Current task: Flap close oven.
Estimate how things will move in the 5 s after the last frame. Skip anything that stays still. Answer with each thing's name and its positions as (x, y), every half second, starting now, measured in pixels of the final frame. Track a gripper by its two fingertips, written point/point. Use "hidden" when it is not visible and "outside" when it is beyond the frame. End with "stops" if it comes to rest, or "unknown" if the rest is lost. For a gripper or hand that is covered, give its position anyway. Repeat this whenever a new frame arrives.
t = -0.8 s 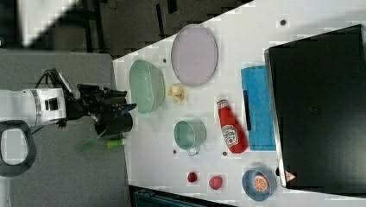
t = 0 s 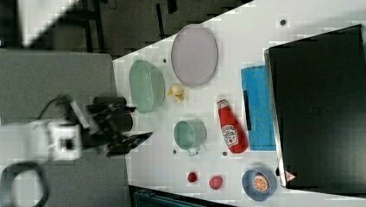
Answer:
black robot gripper: (136, 109)/(153, 133) (171, 100)/(185, 117) (206, 91)/(217, 101) (230, 87)/(239, 91) (244, 87)/(254, 85) (244, 84)/(255, 81) (245, 81)/(256, 77) (244, 77)/(255, 74) (243, 72)/(254, 69) (243, 70)/(257, 66) (243, 72)/(263, 64)

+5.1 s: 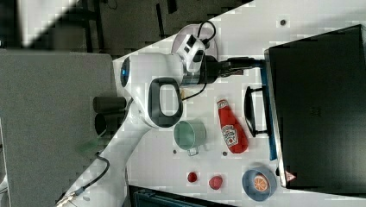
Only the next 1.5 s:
black robot gripper: (244, 72)/(264, 63) (178, 80)/(198, 82) (122, 91)/(137, 106) (102, 105)/(108, 132)

